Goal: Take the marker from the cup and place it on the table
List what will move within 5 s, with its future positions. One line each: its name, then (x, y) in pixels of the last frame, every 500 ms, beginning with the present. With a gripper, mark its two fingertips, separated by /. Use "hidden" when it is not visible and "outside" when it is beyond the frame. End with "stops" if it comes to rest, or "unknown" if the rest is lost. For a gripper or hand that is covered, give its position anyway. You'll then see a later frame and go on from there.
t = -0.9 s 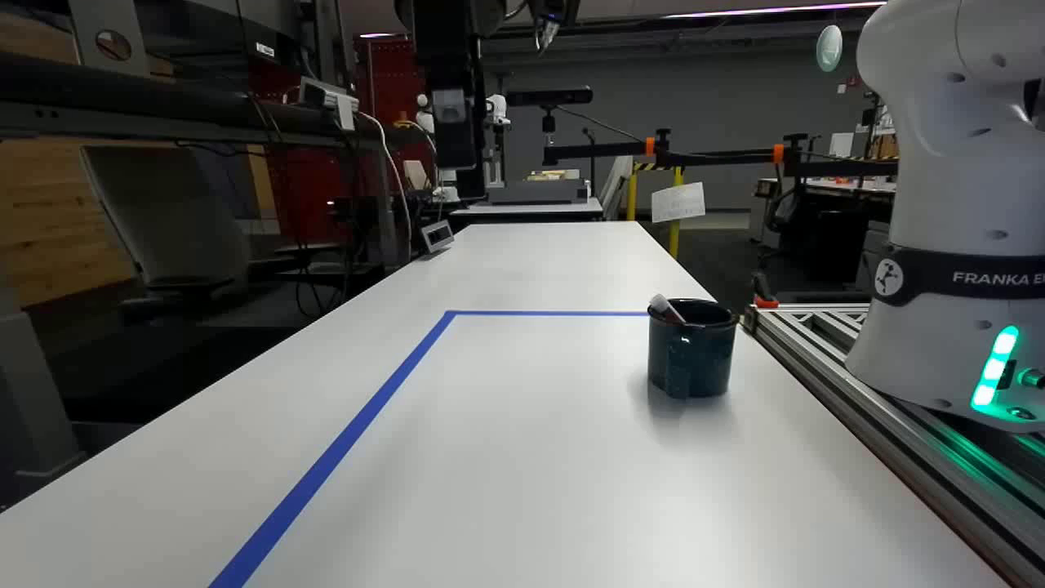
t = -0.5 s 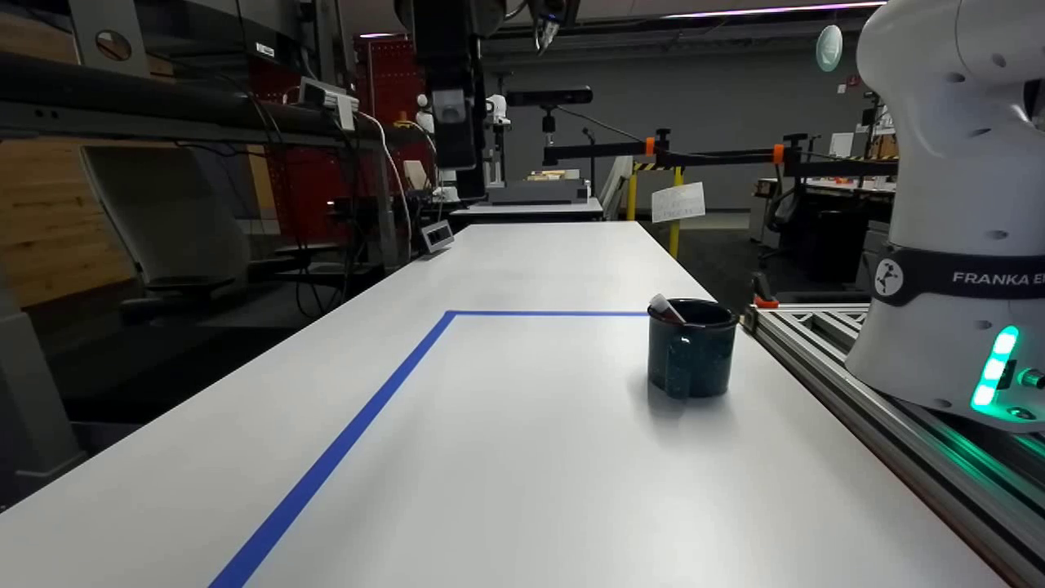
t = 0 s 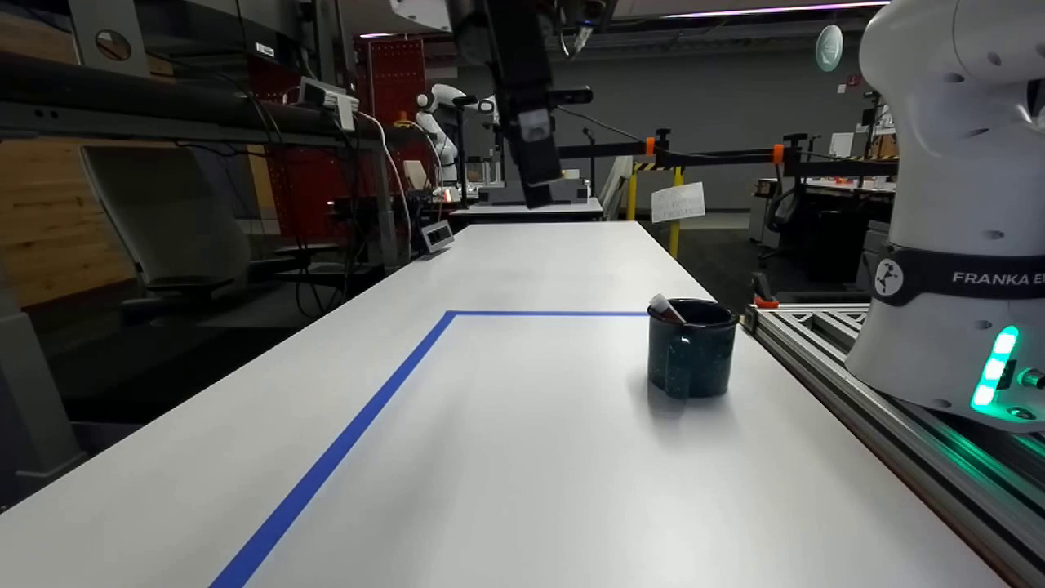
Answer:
brown and white marker: (686, 336) (686, 336) (686, 336) (686, 336) (686, 336) (686, 336) (686, 338) (680, 335) (663, 322) (634, 296) (604, 271)
gripper: (539, 208)/(546, 188) (632, 205)/(659, 207) (654, 235)/(671, 247) (653, 249)/(659, 262) (665, 269)/(670, 284) (669, 292)/(670, 305) (662, 301)/(662, 308) (659, 302)/(659, 307) (650, 268)/(650, 270) (645, 228)/(642, 224) (624, 218)/(619, 210)

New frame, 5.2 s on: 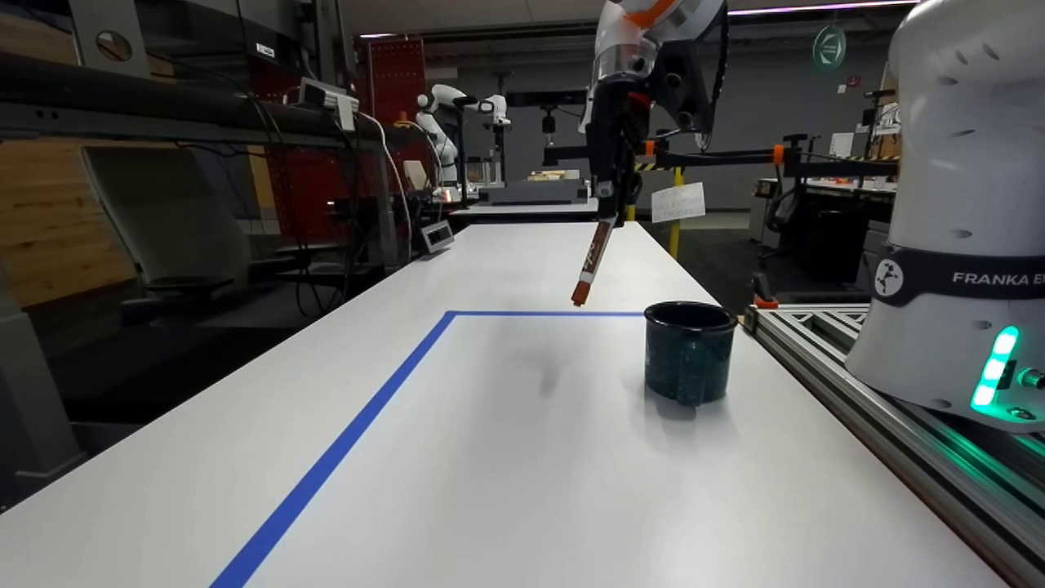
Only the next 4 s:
brown and white marker: (593, 261) (613, 320) (627, 355) (624, 366) (613, 370) (601, 373) stops
gripper: (615, 228)/(609, 219) (631, 281)/(624, 275) (635, 315)/(628, 313) (620, 320)/(612, 321) (592, 330)/(585, 334) (566, 348)/(560, 356) (536, 311)/(522, 333) (516, 225)/(516, 244) (555, 185)/(559, 189)

